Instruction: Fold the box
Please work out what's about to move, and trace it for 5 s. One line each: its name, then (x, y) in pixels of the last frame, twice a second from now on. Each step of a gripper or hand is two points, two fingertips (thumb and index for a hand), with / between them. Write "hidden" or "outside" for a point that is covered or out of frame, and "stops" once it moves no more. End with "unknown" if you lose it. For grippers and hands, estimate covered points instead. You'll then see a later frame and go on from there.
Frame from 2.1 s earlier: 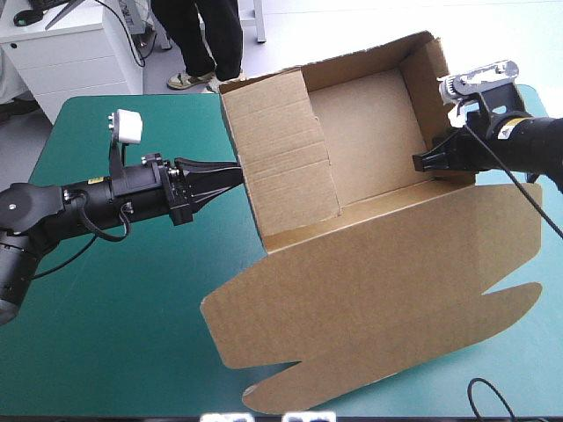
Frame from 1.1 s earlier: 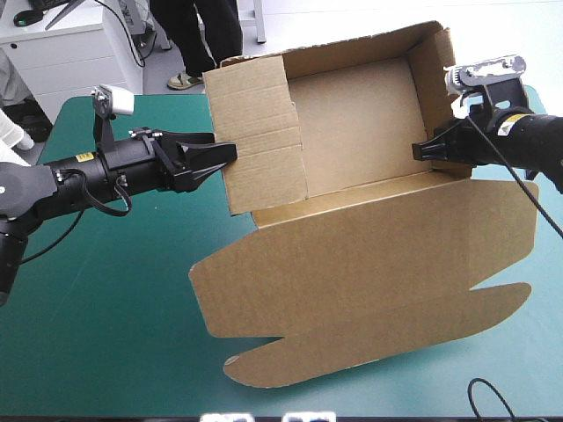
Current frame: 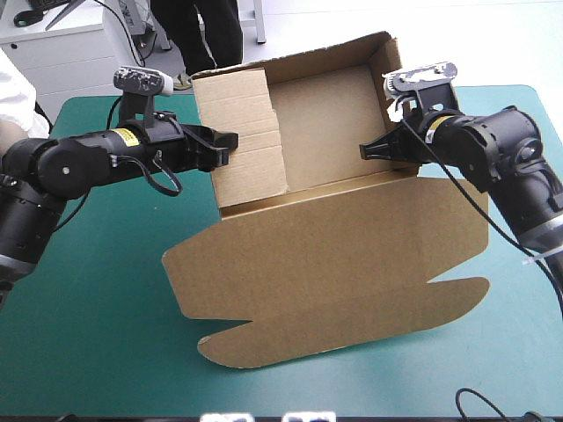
brown cardboard box: (324, 205) (321, 216) (319, 227) (317, 238) (319, 257) (322, 277) (323, 290) stops
left gripper: (238, 141)/(223, 147) (235, 150)/(222, 154) (233, 158)/(221, 160) (231, 167)/(219, 167) (234, 182)/(225, 182) (237, 198)/(230, 198) (242, 212)/(229, 210) (246, 219)/(224, 213) (235, 209)/(215, 201) (202, 229)/(188, 211) (161, 295)/(154, 262)
right gripper: (391, 143)/(397, 143) (389, 152)/(396, 152) (388, 160)/(394, 160) (387, 169)/(393, 169) (384, 183)/(390, 183) (380, 197)/(386, 197) (373, 210)/(388, 208) (363, 213)/(395, 209) (367, 202)/(399, 196) (373, 194)/(402, 187) (372, 195)/(401, 187)

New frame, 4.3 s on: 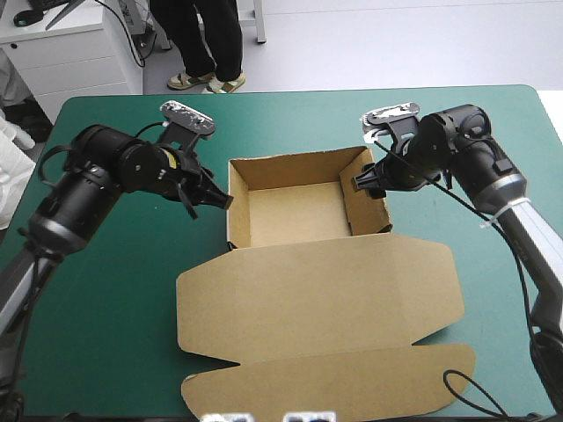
brown cardboard box: (323, 293) (323, 293) (323, 293) (323, 293) (331, 294) (376, 277) (430, 254) (483, 232) (485, 234) stops
left gripper: (220, 200)/(202, 190) (179, 267)/(168, 241) (144, 329)/(140, 291) (141, 351)/(139, 316) (144, 348)/(142, 313) (146, 344)/(143, 309) (147, 342)/(144, 307) (148, 339)/(145, 305) (148, 335)/(145, 299) (148, 330)/(144, 293) (149, 329)/(145, 292)
right gripper: (374, 194)/(402, 186) (372, 195)/(401, 187) (369, 196)/(398, 188) (360, 202)/(390, 196) (371, 200)/(382, 197) (428, 192)/(432, 191) (496, 184)/(498, 184) (561, 176)/(561, 177) (541, 165)/(549, 165) (519, 155)/(536, 152) (492, 172)/(508, 163)
hand on the left: outside outside outside (65, 99)/(60, 109) (89, 91)/(86, 100) (92, 85)/(89, 96) (92, 78)/(88, 91) (93, 72)/(88, 86) (135, 74)/(130, 87) (177, 76)/(172, 89) (187, 69)/(182, 80)

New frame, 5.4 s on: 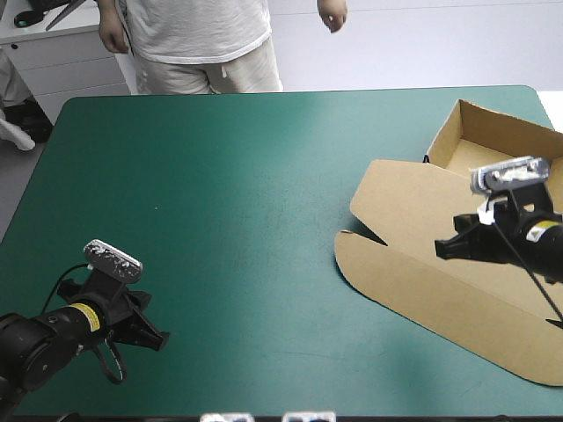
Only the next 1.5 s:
left gripper: (151, 335)/(148, 299) (137, 350)/(133, 306) (142, 371)/(140, 324) (142, 382)/(142, 336)
right gripper: (459, 246)/(457, 221) (460, 334)/(460, 293) (459, 372)/(458, 325) (457, 378)/(456, 332)
hand on the left: (126, 45)/(121, 52) (187, 41)/(178, 50) (118, 41)/(113, 49) (259, 45)/(256, 55)
hand on the right: (327, 24)/(333, 32) outside (289, 22)/(292, 32) outside

